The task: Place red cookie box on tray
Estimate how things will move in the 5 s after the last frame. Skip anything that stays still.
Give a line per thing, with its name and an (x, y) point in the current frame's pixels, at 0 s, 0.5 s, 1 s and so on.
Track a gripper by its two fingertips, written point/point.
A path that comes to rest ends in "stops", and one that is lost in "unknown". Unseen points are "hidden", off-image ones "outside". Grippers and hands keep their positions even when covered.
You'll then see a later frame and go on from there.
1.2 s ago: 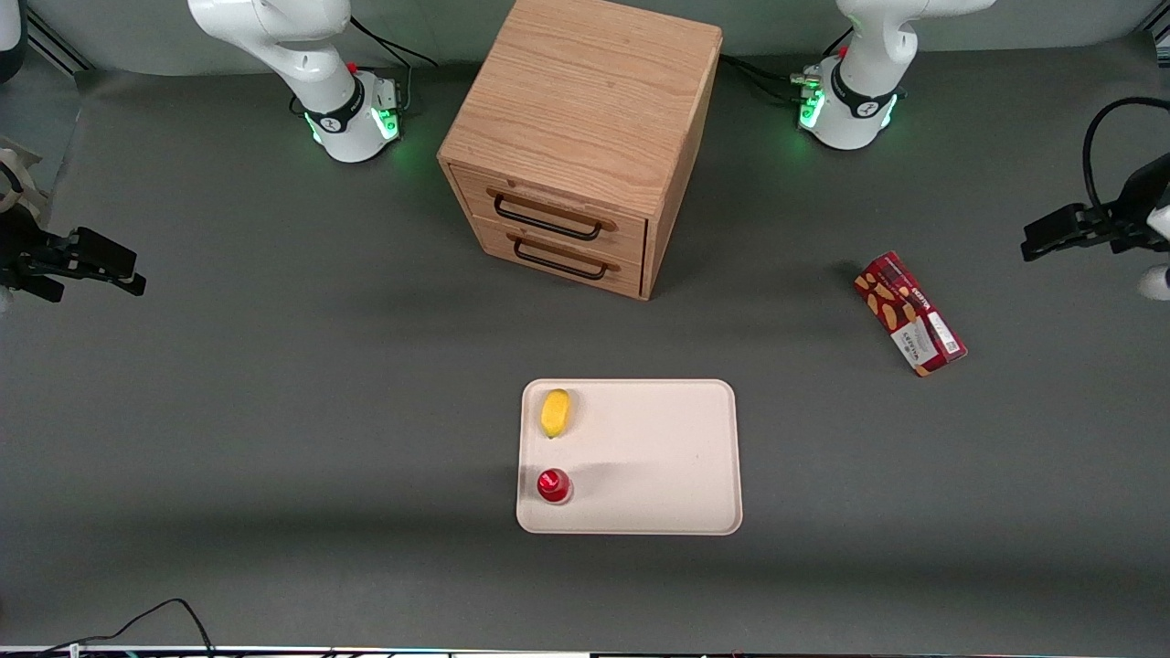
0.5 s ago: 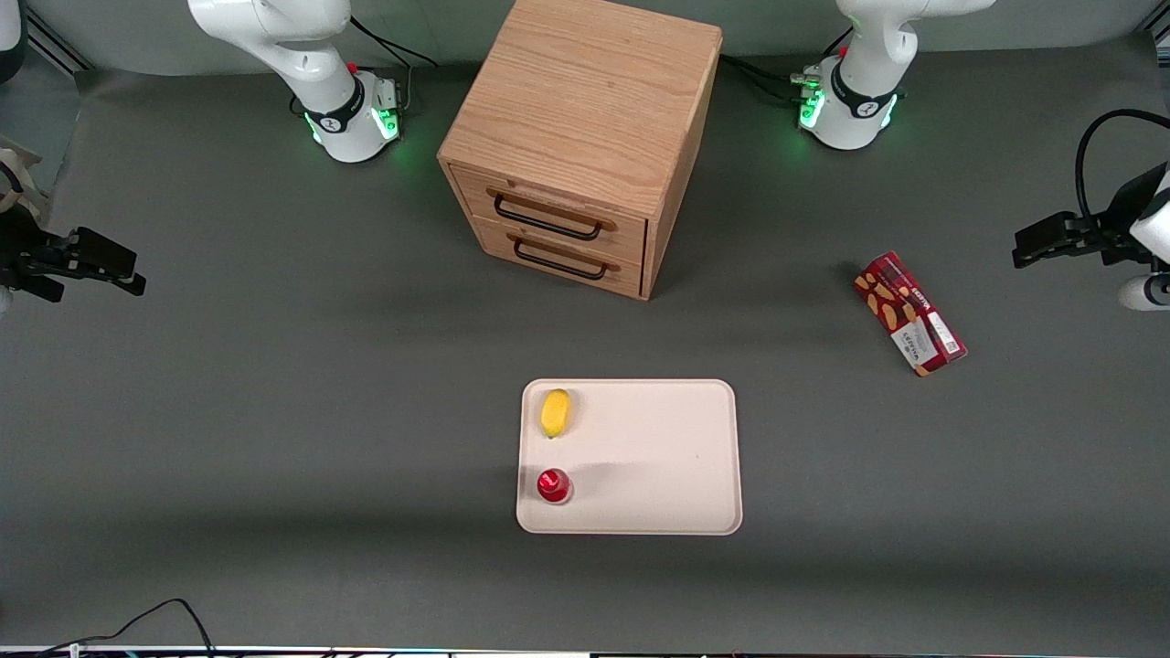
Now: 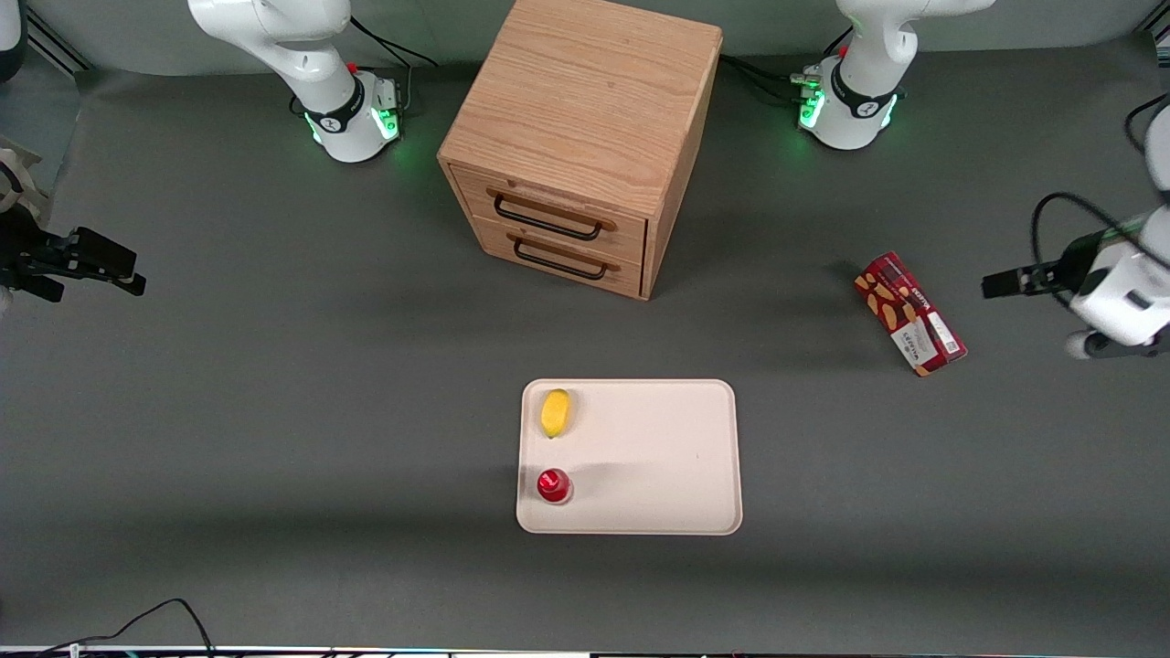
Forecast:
red cookie box: (910, 314) (910, 314) (910, 314) (909, 314) (905, 318) (899, 301) (899, 256) (898, 211) (808, 244) (673, 316) (678, 364)
gripper: (988, 289)/(1058, 281) (933, 320)/(985, 304) (910, 330)/(956, 314) (904, 339)/(930, 330) (911, 337)/(921, 333) (907, 322)/(917, 319) (977, 239)/(991, 235) (967, 212)/(983, 209) (771, 280)/(784, 274) (686, 344)/(698, 337) (689, 423)/(700, 417)

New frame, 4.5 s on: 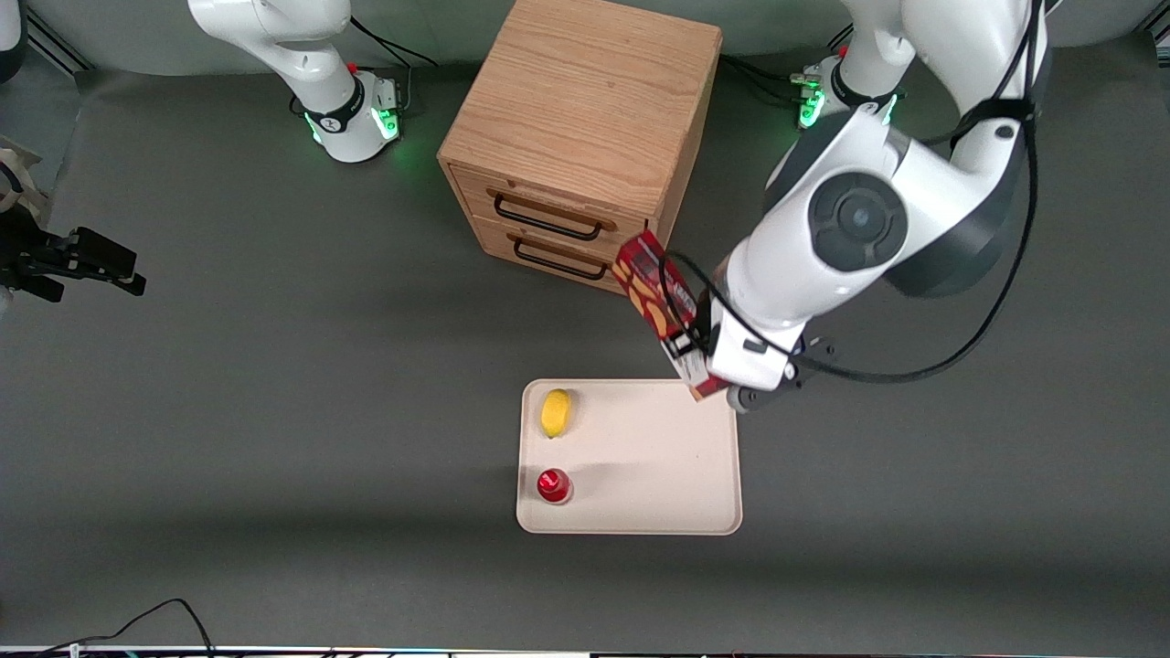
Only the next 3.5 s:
red cookie box: (673, 316) (678, 364) (682, 412) (686, 444) stops
gripper: (686, 344)/(698, 338) (689, 424)/(700, 418) (696, 455)/(705, 450) (697, 464)/(706, 459) (685, 471)/(717, 454) (681, 452)/(728, 427) (751, 360)/(814, 339) (922, 272)/(999, 260)

